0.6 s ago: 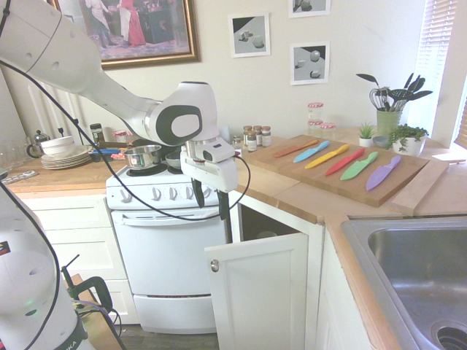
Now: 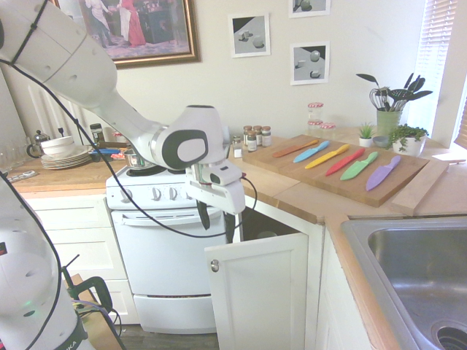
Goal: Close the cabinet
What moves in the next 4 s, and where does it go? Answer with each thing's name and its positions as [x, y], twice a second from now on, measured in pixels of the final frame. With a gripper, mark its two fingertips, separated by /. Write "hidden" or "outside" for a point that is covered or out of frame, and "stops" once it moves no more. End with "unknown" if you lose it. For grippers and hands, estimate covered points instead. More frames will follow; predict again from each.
white cabinet door: [259, 303] [259, 303] [259, 303] [259, 303] [259, 303] [259, 303] [258, 302] [261, 295] [270, 281]
robot gripper: [207, 230]/[230, 244] [221, 246]/[247, 254] [236, 261]/[264, 265] [240, 265]/[265, 267] [244, 265]/[258, 267] [247, 266]/[252, 267] [237, 255]/[242, 256] [243, 249]/[247, 250] [252, 230]/[256, 231]

